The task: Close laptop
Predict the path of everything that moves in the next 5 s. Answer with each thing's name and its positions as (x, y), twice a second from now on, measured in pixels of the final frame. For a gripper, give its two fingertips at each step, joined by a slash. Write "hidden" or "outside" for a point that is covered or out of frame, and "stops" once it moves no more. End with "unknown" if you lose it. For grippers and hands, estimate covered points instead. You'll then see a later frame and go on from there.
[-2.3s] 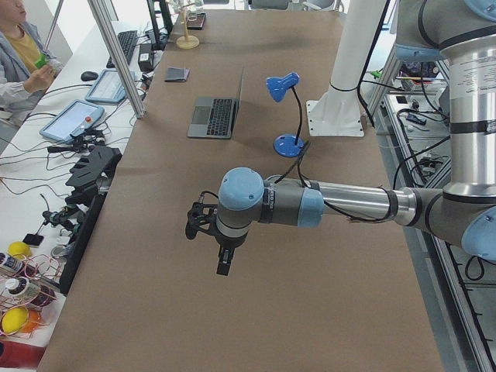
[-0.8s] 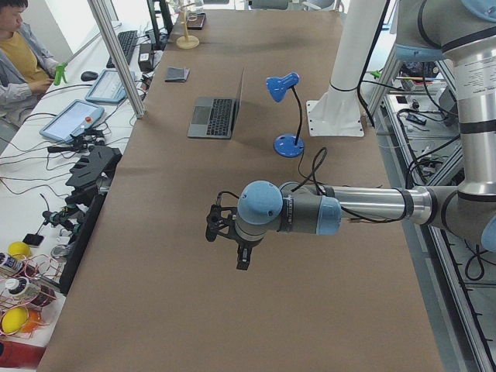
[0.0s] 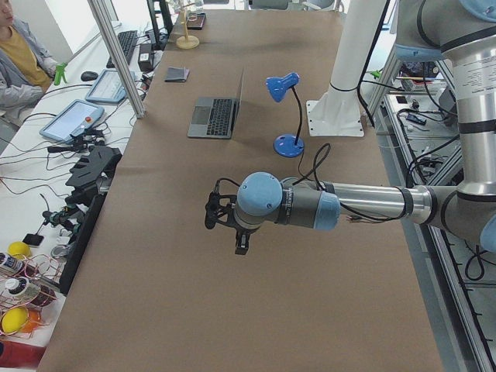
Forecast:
left gripper: (240, 254)/(240, 252) (244, 213)/(244, 211) (249, 171)/(249, 170) (253, 130)/(253, 128) (257, 115)/(257, 113) (255, 110)/(255, 108) (252, 107)/(252, 106) (248, 105)/(248, 103) (238, 103)/(238, 101) (225, 101)/(225, 99) (213, 104)/(213, 102)
right gripper: outside outside outside (263, 50)/(265, 50) (266, 52)/(268, 52) (261, 56)/(264, 56) (255, 60)/(257, 60) (248, 64)/(250, 64) (237, 65)/(239, 65) (224, 66)/(226, 66) (213, 70)/(216, 70)

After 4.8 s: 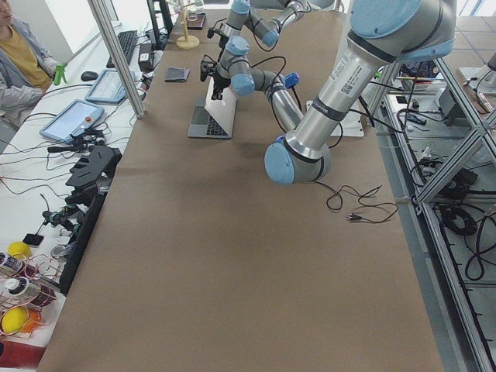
left gripper: (216, 100)/(216, 98) (207, 110)/(207, 109) (198, 121)/(198, 119) (193, 123)/(193, 121) (189, 122)/(189, 120) (196, 149)/(196, 147) (205, 189)/(205, 187) (215, 232)/(215, 230) (223, 262)/(223, 260) (225, 274)/(225, 271) (224, 274)/(224, 271)
right gripper: (216, 66)/(219, 66) (209, 75)/(211, 75) (202, 85)/(204, 85) (200, 75)/(203, 75) (201, 59)/(203, 59) (216, 30)/(219, 30) outside outside outside outside outside

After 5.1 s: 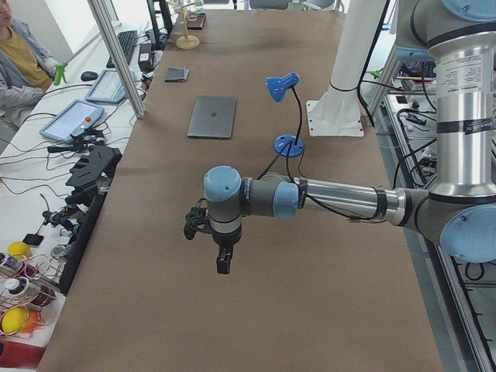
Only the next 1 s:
left gripper: (223, 274)/(223, 271) (217, 268)/(217, 266) (212, 264)/(213, 262)

